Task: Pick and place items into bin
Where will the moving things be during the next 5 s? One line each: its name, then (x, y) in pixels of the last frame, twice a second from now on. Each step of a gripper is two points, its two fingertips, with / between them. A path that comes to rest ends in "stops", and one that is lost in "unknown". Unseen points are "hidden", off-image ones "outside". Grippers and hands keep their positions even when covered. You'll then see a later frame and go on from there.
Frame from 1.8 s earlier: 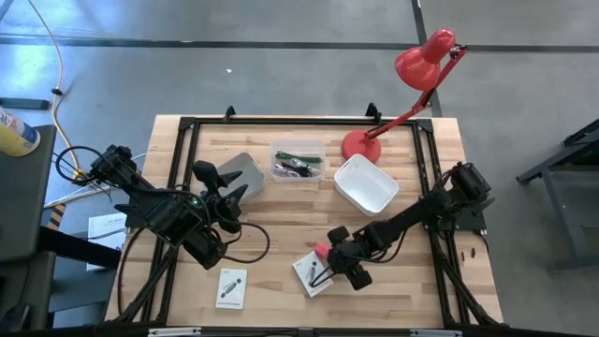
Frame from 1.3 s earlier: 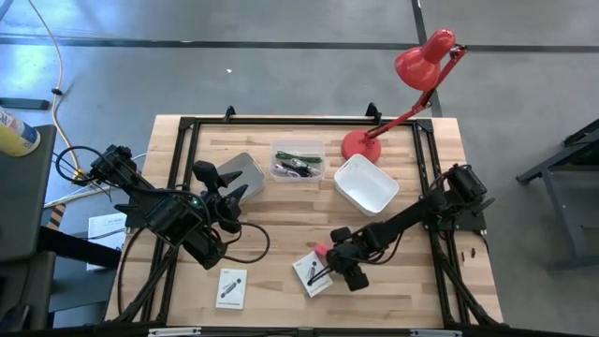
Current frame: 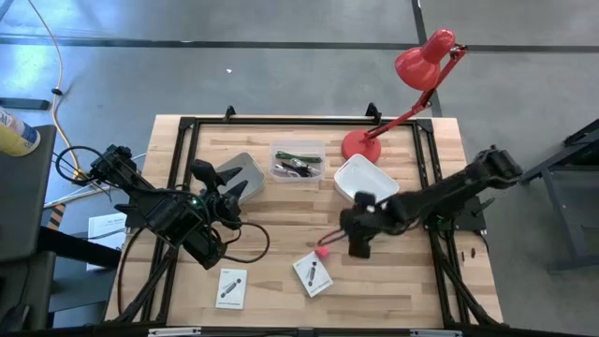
robot's right gripper: (345, 233)/(346, 221) (361, 183)/(367, 172) (360, 172)/(365, 164) (338, 207)/(339, 198) (325, 241)/(326, 233) (320, 252)/(322, 244) (319, 255)/(322, 244) (319, 254)/(323, 244) (320, 252)/(323, 243) (320, 248)/(324, 240) (321, 247)/(325, 239)

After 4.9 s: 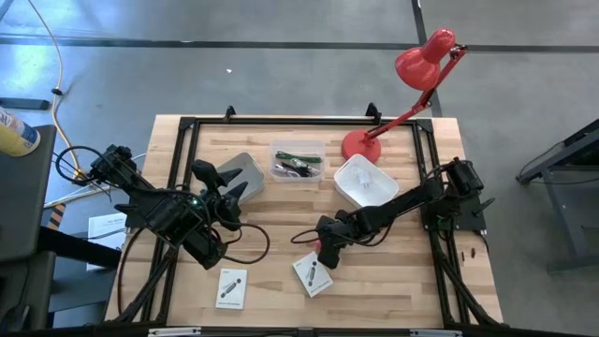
robot's right gripper: (321, 248)/(325, 239) (322, 248)/(326, 239) (321, 248)/(325, 239) (321, 248)/(325, 239) (321, 248)/(325, 239) (321, 248)/(325, 239) (322, 252)/(326, 243) (322, 254)/(325, 246) (317, 236)/(319, 230) (320, 240)/(322, 233) (317, 254)/(322, 242)

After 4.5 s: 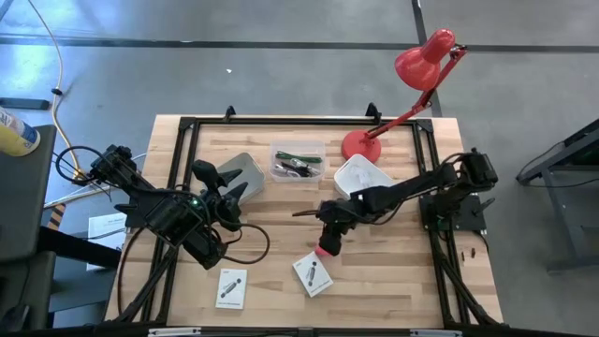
pink cube: (322, 250) (322, 250) (321, 249) (321, 249) (321, 249) (321, 249) (321, 249) (321, 249) (321, 248) (322, 244) (325, 216)
robot's right gripper: (320, 240)/(322, 233) (317, 254)/(322, 242) (317, 255)/(323, 243) (317, 252)/(323, 241) (318, 250)/(322, 243) (318, 251)/(322, 242) (317, 251)/(322, 242) (318, 250)/(322, 242) (317, 254)/(321, 246) (318, 251)/(321, 244) (312, 221)/(316, 214)

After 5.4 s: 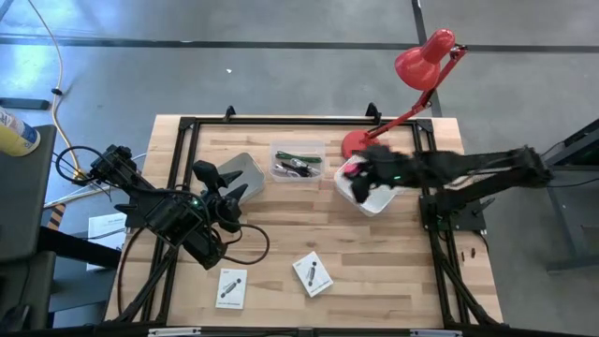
pink cube: (351, 170) hidden hidden (376, 194) (377, 194) hidden (377, 194) stops
robot's left gripper: (243, 172)/(247, 184) (242, 168)/(247, 179) (246, 167)/(251, 178) (246, 170)/(251, 181) (247, 170)/(252, 181) (276, 214)/(278, 227) (293, 251)/(292, 263) (285, 265)/(282, 277) (283, 278)/(282, 290) (288, 283)/(292, 293) (288, 281)/(294, 287)
robot's right gripper: (343, 174)/(348, 167) (374, 165)/(382, 159) (367, 178)/(375, 170) (364, 183)/(366, 181) (363, 181)/(365, 179) (366, 207)/(367, 204) (368, 228)/(368, 225) (345, 254)/(345, 252) (336, 262)/(336, 262) (331, 258)/(331, 258) (332, 265)/(332, 264)

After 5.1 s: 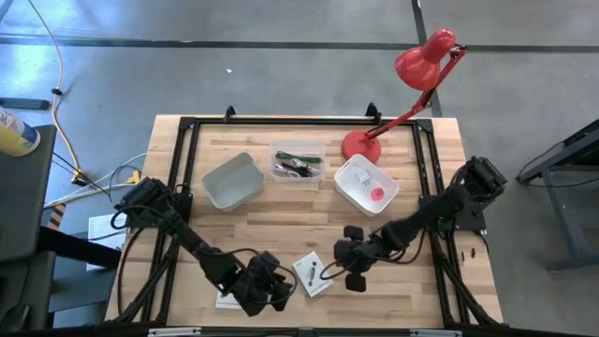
robot's right gripper: (336, 265)/(336, 265) (337, 272)/(337, 272) (333, 279)/(333, 279) (325, 284)/(325, 284) (327, 273)/(327, 273) (327, 281)/(325, 272) (324, 282)/(320, 266) (322, 284)/(319, 268) (320, 285)/(317, 268) (323, 283)/(320, 267) (328, 281)/(325, 265)

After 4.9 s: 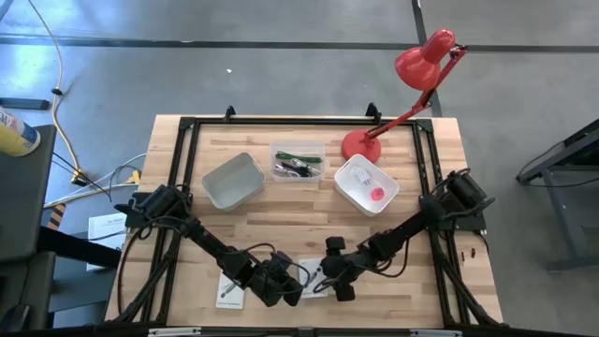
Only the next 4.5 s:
robot's left gripper: (296, 282)/(302, 288) (297, 280)/(304, 285) (303, 273)/(310, 277) (300, 275)/(307, 279) (301, 274)/(307, 278) (305, 271)/(312, 275) (313, 268)/(319, 272) (314, 266)/(319, 270) (317, 265)/(318, 267) (323, 265)/(323, 265)
robot's right gripper: (327, 281)/(324, 265) (329, 279)/(326, 262) (328, 279)/(327, 263) (329, 278)/(328, 262) (331, 281)/(330, 265) (331, 281)/(330, 264) (331, 279)/(330, 263) (330, 279)/(330, 263) (331, 277)/(331, 261) (338, 266)/(339, 249)

